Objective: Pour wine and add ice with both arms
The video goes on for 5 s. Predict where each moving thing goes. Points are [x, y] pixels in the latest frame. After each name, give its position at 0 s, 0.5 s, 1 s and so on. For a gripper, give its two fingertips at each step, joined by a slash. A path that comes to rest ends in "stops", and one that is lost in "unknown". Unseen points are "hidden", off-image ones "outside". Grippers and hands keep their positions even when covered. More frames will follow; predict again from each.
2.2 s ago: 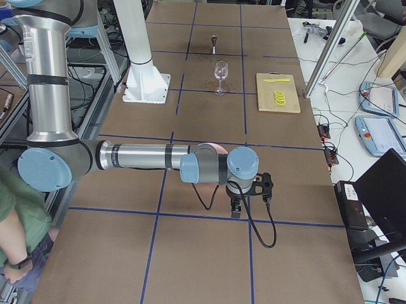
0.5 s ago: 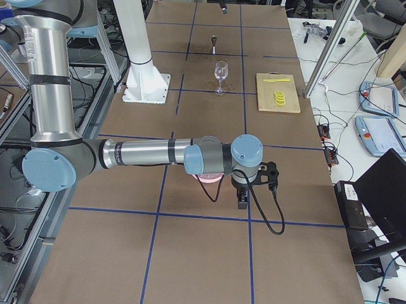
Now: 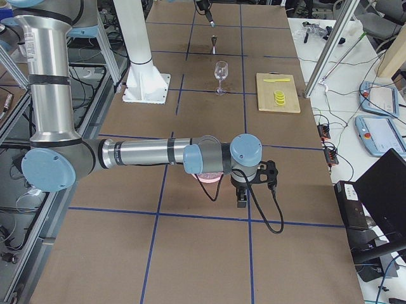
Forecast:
robot's left gripper: [209, 25]/[210, 29] [205, 33]/[206, 38] [210, 36]/[211, 42] [214, 37]/[214, 43] [213, 40]/[214, 46] [212, 42]/[212, 48] [213, 44]/[213, 48] [213, 45]/[213, 48] [213, 46]/[213, 48] [214, 44]/[214, 46] [214, 42]/[215, 43]
robot's right gripper: [240, 178]/[240, 201] [241, 172]/[242, 195] [242, 169]/[244, 191] stops

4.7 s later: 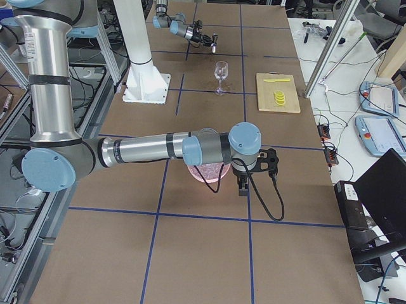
steel jigger: [214, 43] [215, 40] [218, 38] [219, 40] [219, 40] [221, 36] [222, 36] [223, 39] [224, 41] [223, 43] [223, 45]
robot's left gripper: [214, 43]/[214, 45] [215, 41]/[215, 42] [217, 39]/[217, 41] [219, 41]/[219, 43] [220, 42]/[219, 44] [222, 38]/[221, 39] [225, 34]/[224, 36] [226, 37]/[225, 39] [224, 43]/[223, 46] [222, 49]/[221, 52] [222, 51]/[221, 54]
robot's right gripper: [241, 168]/[242, 190] [241, 167]/[242, 190] [241, 167]/[242, 189] [241, 167]/[242, 189] [241, 167]/[241, 190] [241, 167]/[242, 189] [241, 167]/[242, 189] [242, 160]/[242, 183] [239, 141]/[237, 162] [234, 126]/[232, 145] [231, 127]/[229, 146]

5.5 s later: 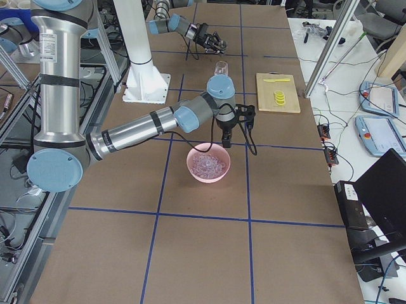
steel jigger: [222, 46] [222, 47] [223, 47] [224, 47] [224, 48] [223, 49] [221, 50] [221, 47] [221, 44] [221, 41] [221, 31]
robot's left gripper: [224, 50]/[222, 53] [225, 48]/[224, 51] [226, 48]/[225, 51] [227, 47]/[226, 50] [228, 46]/[226, 49] [225, 49]/[223, 52] [224, 49]/[222, 52] [224, 47]/[223, 51] [225, 46]/[224, 50] [224, 42]/[223, 45] [222, 26]/[221, 30]
robot's right gripper: [231, 127]/[229, 146] [230, 127]/[228, 146] [227, 129]/[225, 147] [226, 130]/[224, 147] [226, 128]/[223, 146] [224, 131]/[221, 148] [224, 131]/[221, 149] [224, 131]/[221, 149] [225, 131]/[222, 148] [225, 131]/[222, 148] [224, 138]/[221, 156]

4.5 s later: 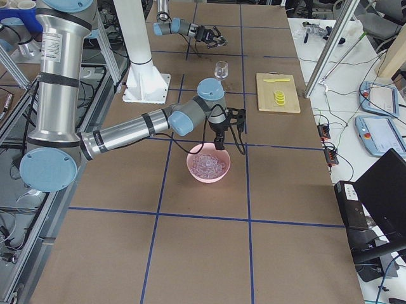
steel jigger: [221, 41] [221, 31] [220, 21] [220, 19] [220, 19] [220, 20] [221, 20] [221, 21] [220, 26] [219, 32] [218, 36]
clear ice cube: [204, 165] [204, 165] [204, 165] [204, 165] [204, 165] [204, 165] [204, 165] [205, 164] [206, 157] [208, 150] [210, 143]
robot's left gripper: [224, 41]/[223, 45] [222, 26]/[221, 29] [223, 19]/[222, 22] [222, 18]/[221, 21] [222, 18]/[221, 22] [222, 19]/[221, 22] [222, 19]/[221, 22] [222, 21]/[221, 24] [221, 26]/[220, 29] [219, 31]/[219, 33] [218, 38]/[217, 40]
robot's right gripper: [225, 131]/[222, 149] [224, 139]/[221, 156] [219, 148]/[217, 165] [213, 151]/[212, 167] [210, 154]/[209, 169] [209, 160]/[208, 168] [208, 162]/[207, 167] [208, 157]/[207, 162] [210, 150]/[210, 156] [213, 145]/[212, 150] [215, 137]/[214, 143]

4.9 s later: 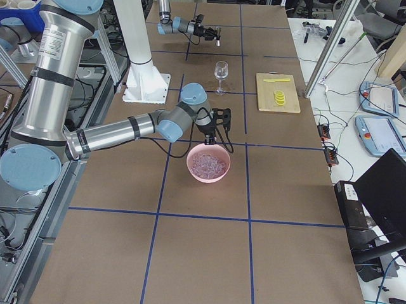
steel jigger: [218, 36] [218, 37] [217, 39] [217, 40] [217, 42] [216, 44] [216, 44] [216, 44] [216, 44] [216, 44] hidden
clear ice cube: [210, 144] [211, 139] [213, 135] [214, 132] [214, 130] [214, 130] [215, 126] [216, 123] [216, 118] [218, 99] hidden
robot's left gripper: [218, 38]/[217, 39] [217, 39]/[217, 41] [217, 40]/[216, 42] [216, 42]/[216, 44] [216, 42]/[216, 44] [216, 41]/[215, 45] [215, 40]/[212, 47] [214, 41]/[211, 48] [212, 38]/[207, 44] [206, 35]/[201, 41] [199, 35]/[193, 40]
robot's right gripper: [214, 138]/[214, 144] [216, 132]/[216, 137] [217, 128]/[217, 134] [218, 124]/[218, 130] [219, 123]/[218, 129] [218, 123]/[218, 128] [220, 116]/[220, 121] [221, 113]/[221, 119] [221, 111]/[221, 116] [223, 92]/[223, 98] [221, 75]/[220, 81]

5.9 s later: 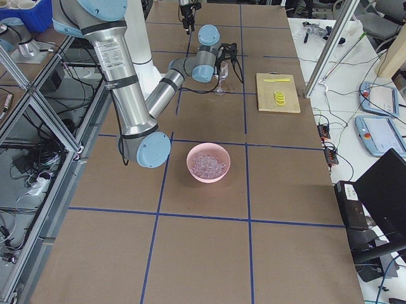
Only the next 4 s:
clear ice cube: hidden hidden [220, 63] [220, 66] [221, 71] stops
robot's left gripper: [191, 32]/[186, 35] [192, 30]/[188, 33] [192, 27]/[189, 29] [191, 25]/[188, 27] [197, 22]/[194, 25] [213, 15]/[210, 19] [231, 5]/[227, 10] outside outside
robot's right gripper: [219, 66]/[219, 71] [216, 63]/[216, 68] [220, 58]/[220, 63] [222, 57]/[222, 62] [221, 57]/[221, 62] [221, 54]/[221, 65] [227, 54]/[226, 69] [236, 74]/[238, 88] [241, 105]/[246, 119]

